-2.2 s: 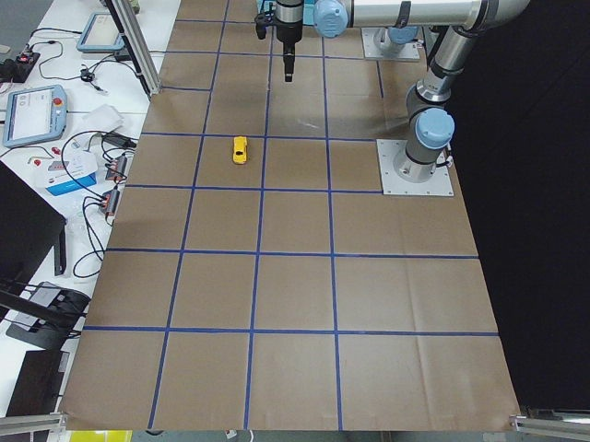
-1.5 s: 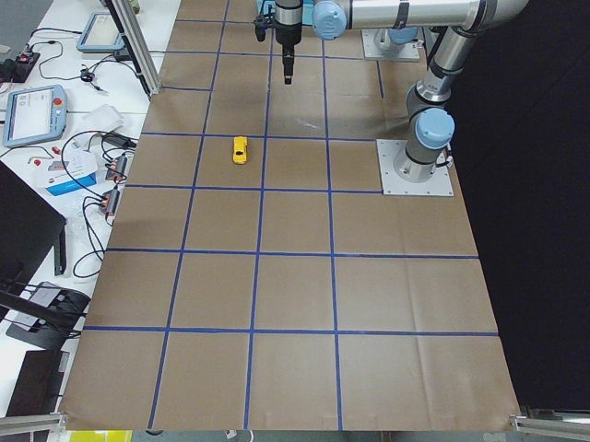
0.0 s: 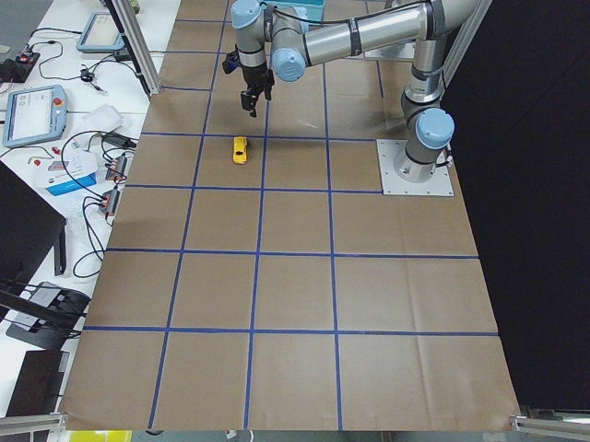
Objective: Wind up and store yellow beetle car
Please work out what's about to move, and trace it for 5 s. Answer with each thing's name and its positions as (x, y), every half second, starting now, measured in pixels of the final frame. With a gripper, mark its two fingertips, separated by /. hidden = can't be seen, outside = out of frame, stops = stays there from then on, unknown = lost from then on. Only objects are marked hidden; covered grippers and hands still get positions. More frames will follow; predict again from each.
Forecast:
robot's left gripper: (255, 117)/(269, 101) (240, 119)/(263, 112) (236, 123)/(261, 123) (229, 132)/(253, 133) (228, 139)/(251, 139) (231, 142)/(255, 142) (230, 144)/(253, 144) (232, 146)/(255, 145) (231, 148)/(254, 147) (234, 149)/(253, 149) (239, 146)/(250, 146)

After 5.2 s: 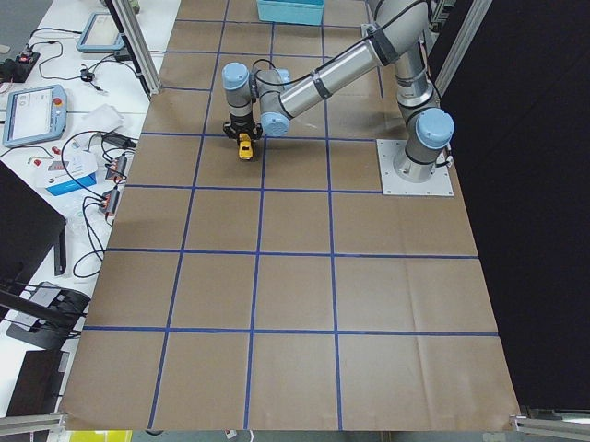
yellow beetle toy car: (245, 146) (247, 146) (249, 145) (248, 145) (247, 147) (247, 150) (247, 153) (246, 156) (245, 158) (245, 160) (246, 163)
robot's left gripper: (241, 145)/(252, 145) (245, 145)/(257, 145) (245, 143)/(256, 144) (243, 143)/(255, 144) (243, 146)/(255, 147) (243, 150)/(255, 150) (242, 153)/(254, 153) (242, 155)/(253, 155) (241, 156)/(253, 157) (241, 159)/(253, 159) (242, 162)/(254, 162)

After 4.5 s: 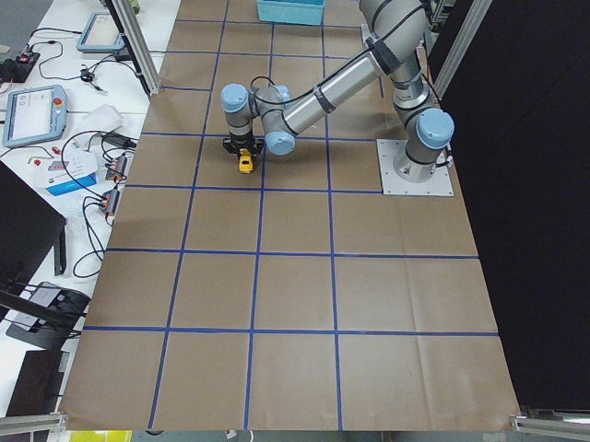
yellow beetle toy car: (245, 160) (246, 163) (247, 166) (247, 168) (248, 170) (248, 172) (249, 174) (250, 175) (251, 169) (253, 157) (255, 145)
robot's left gripper: (241, 159)/(253, 159) (242, 162)/(254, 162) (242, 164)/(254, 164) (243, 167)/(255, 167) (243, 169)/(255, 169) (244, 171)/(256, 171) (244, 174)/(257, 173) (245, 175)/(257, 174) (244, 173)/(263, 171) stops

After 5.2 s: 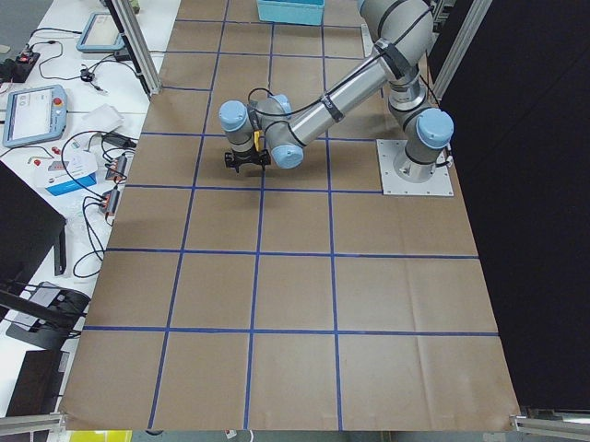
yellow beetle toy car: (255, 141) (255, 128) (255, 115) (255, 101) (255, 88) (255, 75) (255, 64) (255, 62) stops
robot's left gripper: (240, 171)/(264, 169) (240, 170)/(263, 168) (239, 170)/(263, 168) (239, 170)/(263, 168) (239, 171)/(263, 169) (239, 169)/(263, 166) (237, 151)/(261, 143) (247, 126)/(259, 107) (261, 105)/(262, 84) (268, 94)/(268, 76) (269, 87)/(272, 70)

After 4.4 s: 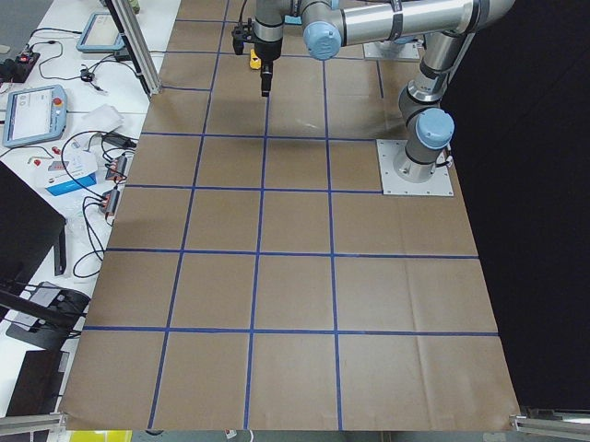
robot's left gripper: (267, 95)/(267, 76) (268, 91)/(270, 74) (277, 74)/(283, 56) (286, 76)/(292, 60) (287, 77)/(293, 61) (287, 78)/(293, 61) (289, 77)/(294, 59) (287, 75)/(291, 56) stops
robot's right gripper: outside outside outside outside outside outside outside outside (259, 3)/(237, 1) (255, 15)/(234, 13) (253, 28)/(232, 25)

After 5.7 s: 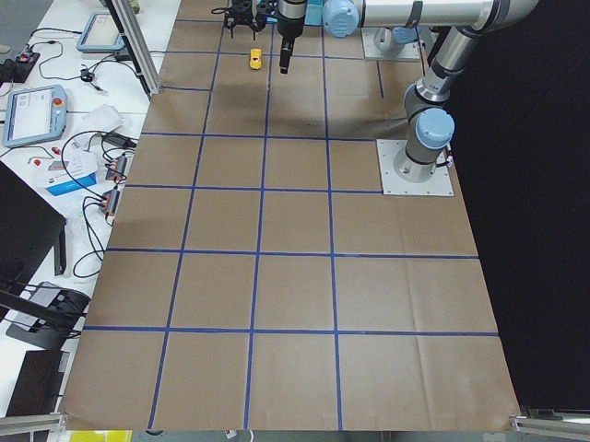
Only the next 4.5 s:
robot's right gripper: (253, 42)/(233, 40) (258, 48)/(238, 47) (260, 51)/(241, 50) (262, 53)/(243, 53) (264, 57)/(245, 56) (262, 58)/(246, 58) (258, 57)/(248, 57) (254, 45)/(244, 44) (260, 24)/(249, 22) (267, 4)/(257, 3)

